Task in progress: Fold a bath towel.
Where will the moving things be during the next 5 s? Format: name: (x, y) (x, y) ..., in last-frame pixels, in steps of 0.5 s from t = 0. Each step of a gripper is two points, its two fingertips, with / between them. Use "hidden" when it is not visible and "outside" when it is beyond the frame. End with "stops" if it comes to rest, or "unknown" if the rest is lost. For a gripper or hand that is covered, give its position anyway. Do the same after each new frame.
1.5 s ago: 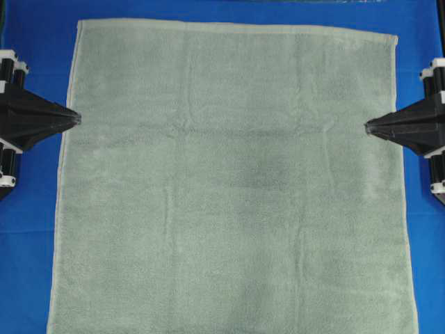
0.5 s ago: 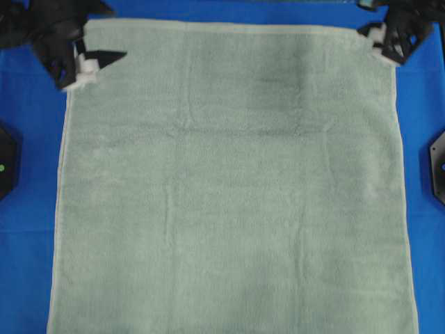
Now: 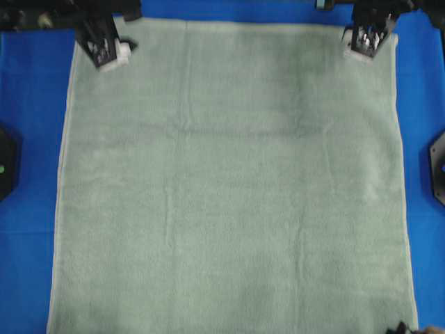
pale green bath towel: (233, 182) (233, 182) (233, 182) (233, 175) (233, 208) (231, 234) (228, 252) stops
robot's left gripper: (125, 12)/(138, 51) (128, 28)/(135, 46) (124, 35)/(126, 41) (113, 13)/(116, 19) (114, 108)/(115, 114) (100, 248)/(99, 255) (99, 318)/(98, 326) (106, 332)/outside (114, 294)/outside (111, 196)/(109, 234) (97, 173)/(99, 208)
robot's right gripper: (340, 43)/(353, 9) (339, 41)/(347, 20) (344, 37)/(350, 24) (356, 19)/(364, 5) (342, 112)/(347, 98) (343, 263)/(345, 247) outside/(353, 321) outside/(369, 330) (362, 332)/(371, 286) (372, 220)/(389, 180) (370, 194)/(388, 159)

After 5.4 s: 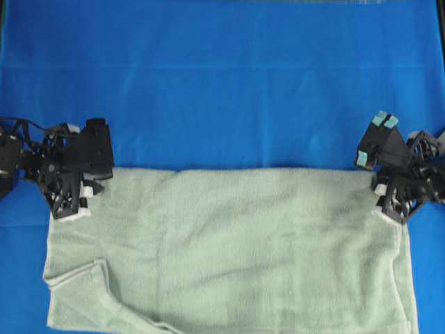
pale green bath towel: (229, 253) (229, 253) (229, 206) (238, 180) (253, 170) (301, 174) (286, 179) (240, 172) (233, 171) stops
robot's left gripper: (97, 174)/(100, 193) (93, 183)/(94, 192) (66, 189)/(66, 201) (89, 266)/(88, 280) outside outside (168, 280)/(169, 293) (88, 198)/(91, 207) (77, 176)/(87, 206) (70, 160)/(81, 204) (80, 159)/(91, 204)
robot's right gripper: (368, 191)/(381, 165) (365, 182)/(374, 166) (396, 152)/(406, 130) (396, 45)/(417, 24) outside outside (395, 24)/(415, 6) (310, 9)/outside (294, 18)/outside (345, 55)/(375, 24) (350, 79)/(377, 50)

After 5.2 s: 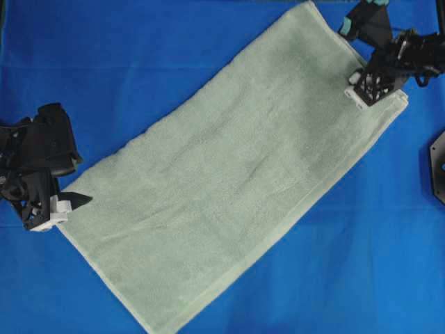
pale green bath towel: (233, 171) (233, 171) (225, 176) (204, 188) (186, 200) (186, 200) (186, 200) (186, 200) (186, 200) (187, 199) (194, 185)
robot's left gripper: (81, 159)/(91, 204) (81, 159)/(91, 204) (83, 160)/(93, 205) (84, 160)/(94, 205) (84, 160)/(94, 206) (84, 160)/(95, 206) (111, 202)/(89, 251) (134, 254)/(102, 294) (139, 254)/(113, 291) (134, 261)/(128, 270) (136, 226)/(129, 234)
robot's right gripper: (347, 87)/(372, 61) (352, 82)/(364, 70) (338, 87)/(350, 74) (246, 159)/(254, 141) (213, 200)/(220, 181) (212, 217)/(225, 179) (234, 213)/(245, 170) (241, 195)/(254, 153) (253, 193)/(266, 151) (260, 193)/(273, 151) (283, 189)/(296, 147)

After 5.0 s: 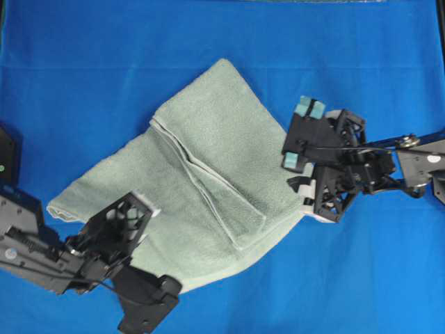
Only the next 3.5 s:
pale green bath towel: (193, 185) (228, 167) (234, 161) stops
robot's left gripper: (136, 227)/(129, 235) (219, 172)/(210, 178) (274, 141)/(266, 147) (281, 118)/(266, 156) (255, 108)/(250, 158) (180, 104)/(174, 168) (73, 99)/(65, 163) (61, 109)/(54, 166)
robot's right gripper: (283, 189)/(295, 147) (310, 186)/(322, 144) (318, 187)/(329, 145) (317, 186)/(329, 144) (319, 177)/(330, 132) (337, 155)/(345, 102) (397, 136)/(403, 84) (388, 144)/(393, 96)

